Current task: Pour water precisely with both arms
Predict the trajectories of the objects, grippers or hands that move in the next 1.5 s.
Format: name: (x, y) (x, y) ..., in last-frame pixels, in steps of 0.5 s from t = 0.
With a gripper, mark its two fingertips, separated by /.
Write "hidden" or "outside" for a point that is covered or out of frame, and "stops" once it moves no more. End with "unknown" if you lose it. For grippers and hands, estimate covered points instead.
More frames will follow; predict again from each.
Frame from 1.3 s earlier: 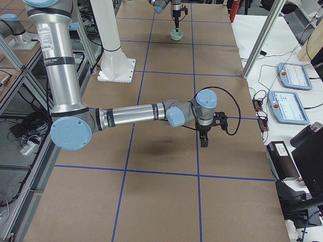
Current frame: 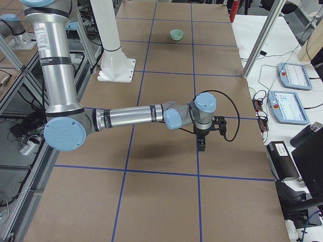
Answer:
robot's right gripper: (199, 135)/(200, 150) (193, 139)/(192, 155) (191, 142)/(189, 159) (190, 144)/(188, 161)

